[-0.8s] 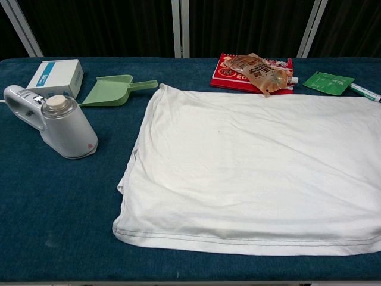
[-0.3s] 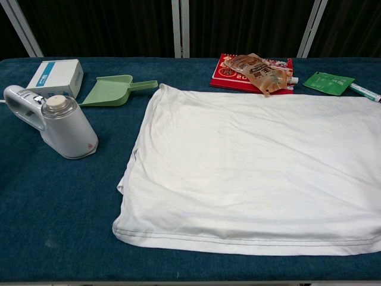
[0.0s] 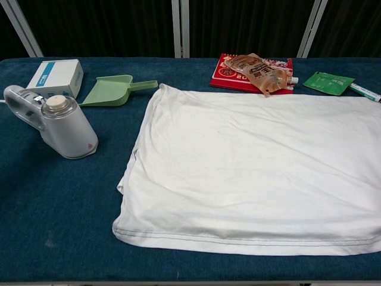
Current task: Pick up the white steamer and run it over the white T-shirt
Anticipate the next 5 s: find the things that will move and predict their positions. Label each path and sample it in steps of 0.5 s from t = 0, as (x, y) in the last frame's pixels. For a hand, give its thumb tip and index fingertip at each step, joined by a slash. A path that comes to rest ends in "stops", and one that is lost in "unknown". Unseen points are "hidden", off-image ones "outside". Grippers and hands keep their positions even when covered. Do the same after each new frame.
white handheld steamer: (57, 123) (57, 123) (56, 124) (57, 126) (59, 129) (54, 133) (48, 137) (56, 126) (109, 114) (167, 134) (196, 144)
left robot hand: outside (16, 129)/(56, 94) (16, 132)/(50, 98) (21, 139)/(48, 101) (27, 147)/(48, 108) (25, 150)/(40, 115) (19, 153)/(30, 121) (29, 145)/(34, 114) (83, 131)/(90, 99) (140, 145)/(156, 117) (172, 154)/(191, 128)
right robot hand: outside outside outside outside outside outside outside outside (380, 170)/(377, 147) (380, 180)/(374, 158) (380, 186)/(374, 164)

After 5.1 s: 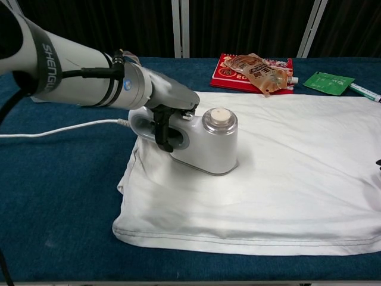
white handheld steamer: (193, 138) (154, 111) (138, 103) (153, 145) (118, 164) (115, 137) (189, 128) (199, 122) (161, 103) (114, 89) (69, 108)
left robot hand: (171, 150)/(188, 123) (137, 128)/(147, 101) (120, 123)/(127, 95) (130, 161)/(145, 130) (93, 177)/(112, 147) (92, 155)/(107, 122) (166, 143)/(182, 113) (181, 138)/(195, 110) (147, 123)/(152, 96) (102, 109)/(104, 82) (54, 127)/(60, 94)
right robot hand: (380, 185)/(376, 163) outside (380, 176)/(379, 153) (380, 176)/(379, 153) (380, 176)/(378, 153) (380, 176)/(379, 153) outside outside outside outside outside

